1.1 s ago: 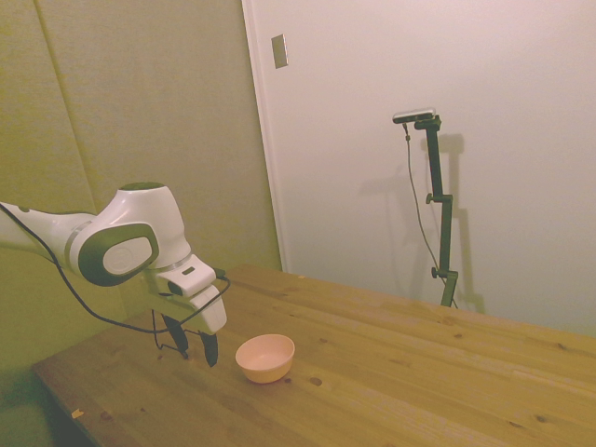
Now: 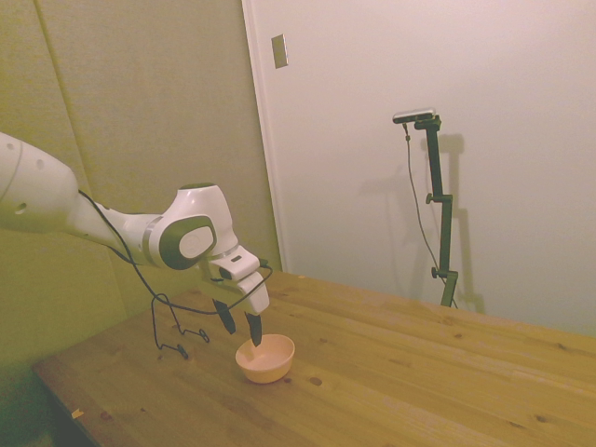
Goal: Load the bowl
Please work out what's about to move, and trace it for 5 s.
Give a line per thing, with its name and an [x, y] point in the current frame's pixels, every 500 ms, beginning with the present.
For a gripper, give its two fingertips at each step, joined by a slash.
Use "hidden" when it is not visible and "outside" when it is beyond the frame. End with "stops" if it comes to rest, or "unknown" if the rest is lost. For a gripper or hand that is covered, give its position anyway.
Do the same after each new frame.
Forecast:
pink bowl: [265, 359] [265, 359] [265, 359] [265, 353] [264, 345] [221, 315] [199, 308] [182, 308] [179, 309] [179, 311] [177, 313]
gripper: [256, 339]/[233, 328] [265, 350]/[244, 340] [262, 350]/[244, 341] [256, 348]/[247, 343] [247, 328]/[247, 328] [204, 300]/[204, 300] [181, 292]/[181, 292] [165, 289]/[165, 289] [160, 290]/[160, 290] [162, 290]/[162, 290] [160, 294]/[160, 294]

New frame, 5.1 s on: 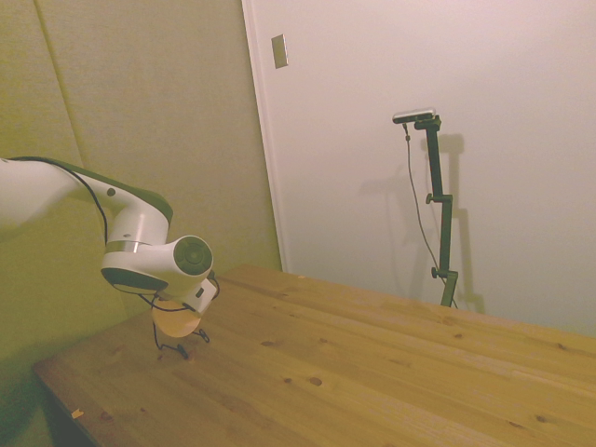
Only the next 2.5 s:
gripper: [160, 295]/[160, 295] [159, 302]/[159, 302] [160, 305]/[160, 305] [159, 307]/[155, 304] [168, 306]/[151, 295] [179, 325]/[149, 303]

